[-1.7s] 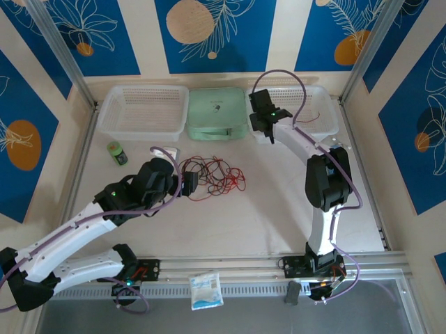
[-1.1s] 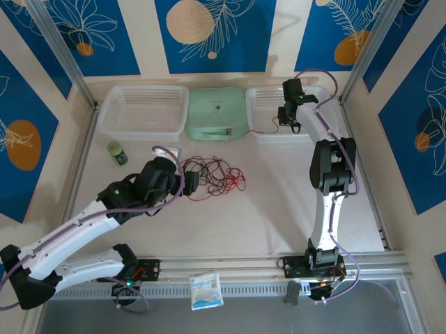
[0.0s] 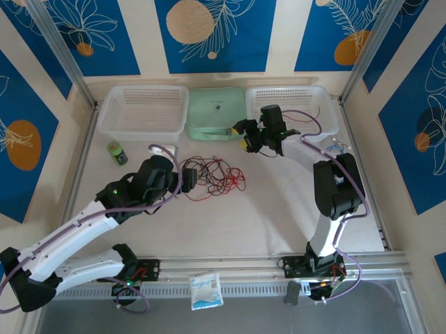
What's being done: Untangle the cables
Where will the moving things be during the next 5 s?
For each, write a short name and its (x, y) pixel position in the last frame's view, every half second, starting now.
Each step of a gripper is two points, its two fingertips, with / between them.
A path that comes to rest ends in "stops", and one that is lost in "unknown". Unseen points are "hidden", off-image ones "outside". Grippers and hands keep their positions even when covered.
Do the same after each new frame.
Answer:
short red cable: (284, 122) (284, 122) (284, 122) (284, 122) (285, 121) (287, 121) (291, 118) (295, 117) (294, 116) (291, 115) (288, 118)
robot's right gripper: (235, 130)/(241, 142) (240, 126)/(244, 133) (240, 132)/(244, 139) (241, 130)/(246, 136) (244, 132)/(246, 135) (245, 132)/(246, 132) (277, 98)/(277, 98) (281, 114)/(285, 118) (278, 99)/(288, 107) (291, 84)/(297, 94) (281, 106)/(290, 113)

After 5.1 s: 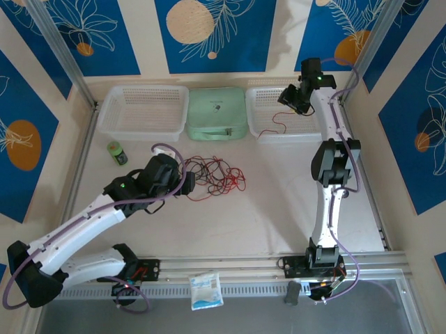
short red cable: (287, 119) (287, 119) (288, 119) (289, 119) (291, 119) (301, 116) (307, 114) stops
white plastic basket: (292, 113) (292, 113) (292, 113) (292, 113) (293, 113) (298, 113) (301, 113) (301, 113) (297, 113) stops
robot's left gripper: (163, 174)/(189, 176) (165, 175)/(190, 177) (165, 174)/(190, 176) (164, 174)/(189, 175) (165, 174)/(190, 175) (159, 176)/(184, 175) (159, 177)/(175, 173) (162, 174)/(175, 170) (165, 175)/(173, 172) (170, 168)/(170, 168) (168, 136)/(169, 136)
robot's right gripper: (282, 104)/(291, 109) (267, 120)/(276, 124) (256, 125)/(264, 129) (254, 125)/(262, 129) (263, 134)/(270, 138) (273, 111)/(282, 116) (274, 103)/(282, 106) (270, 123)/(274, 125) (258, 116)/(262, 118) (258, 126)/(262, 128) (223, 138)/(231, 140)

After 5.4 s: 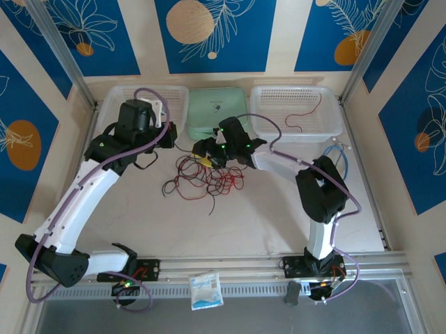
short black cable: (199, 173) (184, 158) (168, 144) (158, 130) (159, 116) (160, 102) (162, 98) (167, 109) (171, 117) stops
robot's left gripper: (175, 130)/(175, 130) (169, 115)/(170, 115) (150, 84)/(151, 84) (129, 51)/(129, 51) (121, 9)/(123, 9) outside (139, 61)/(140, 61) (154, 106)/(160, 105) (151, 109)/(174, 105) (141, 93)/(166, 89) (133, 107)/(159, 102)
robot's right gripper: (193, 154)/(202, 160) (199, 177)/(207, 184) (200, 175)/(208, 182) (201, 176)/(210, 183) (201, 183)/(212, 189) (205, 186)/(217, 189) (195, 194)/(208, 192) (201, 190)/(213, 187) (212, 194)/(224, 191) (214, 191)/(224, 189) (215, 191)/(217, 191)

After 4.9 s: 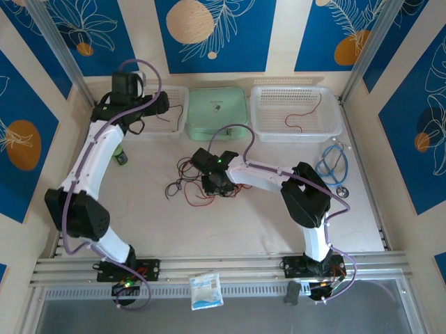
long red cable: (200, 186) (201, 185) (205, 179) (207, 174) (215, 152) (232, 125) (262, 100) (308, 79) (311, 78) (309, 67) (304, 82)
robot's left gripper: (136, 105)/(162, 100) (146, 136)/(171, 132) (188, 174)/(207, 179) (191, 167)/(211, 175) (193, 169)/(204, 172) (189, 175)/(197, 178) (187, 177)/(196, 179) (186, 180)/(195, 182) (188, 181)/(197, 183) (191, 182)/(200, 184) (193, 183)/(201, 185)
robot's right gripper: (214, 191)/(219, 190) (214, 184)/(215, 184) (218, 154)/(218, 154) (222, 141)/(222, 141) (237, 106)/(237, 106) (278, 50)/(278, 50) (313, 14)/(313, 14) outside outside outside outside

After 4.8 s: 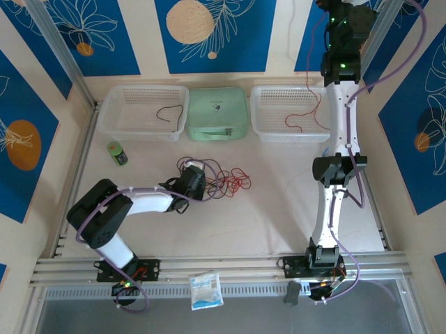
long red cable: (315, 73) (283, 99) (275, 113) (283, 120) stops
long black cable: (181, 180) (181, 180) (181, 180) (181, 180) (181, 180) (181, 180) (180, 174) (178, 165) (179, 167) stops
robot's left gripper: (193, 183)/(201, 185) (194, 183)/(202, 185) (191, 170)/(208, 174) (183, 152)/(206, 158) (162, 184)/(182, 182) (162, 192)/(174, 190) (170, 179)/(170, 179) (170, 160)/(170, 160) (172, 162)/(172, 162) (177, 164)/(177, 164) (180, 165)/(180, 165)
robot's right gripper: outside (296, 33)/(296, 33) (301, 87)/(301, 87) (307, 110)/(307, 110) (298, 107)/(315, 116) (303, 98)/(321, 108) (275, 126)/(292, 133) (212, 155)/(225, 163) (192, 149)/(200, 161) (177, 151)/(183, 165) (174, 159)/(174, 160)

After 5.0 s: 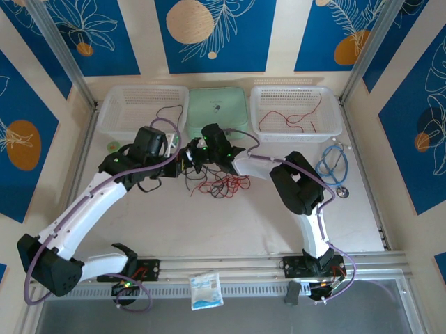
long black cable: (181, 168) (177, 164) (176, 158) (163, 140) (158, 156) (157, 172) (157, 172) (157, 172) (154, 161) (145, 133) (151, 99)
looped black cable: (205, 176) (199, 178) (198, 180) stops
robot's left gripper: (180, 165)/(180, 165) (175, 152)/(175, 152) (173, 144)/(173, 144) (151, 101)/(152, 101) (129, 63)/(133, 63) (131, 62)/(140, 63) (137, 168)/(153, 167) (143, 199)/(160, 194) (153, 183)/(153, 183) (134, 116)/(135, 116) (135, 77)/(135, 77)
robot's right gripper: (173, 159)/(174, 160) (176, 162)/(178, 166) (185, 172)/(186, 173) (188, 174)/(190, 179) (188, 174)/(194, 182) (195, 167)/(208, 172) (223, 159)/(239, 161) (240, 165)/(256, 168) (245, 164)/(260, 167) (249, 164)/(264, 168) (254, 171)/(269, 176)

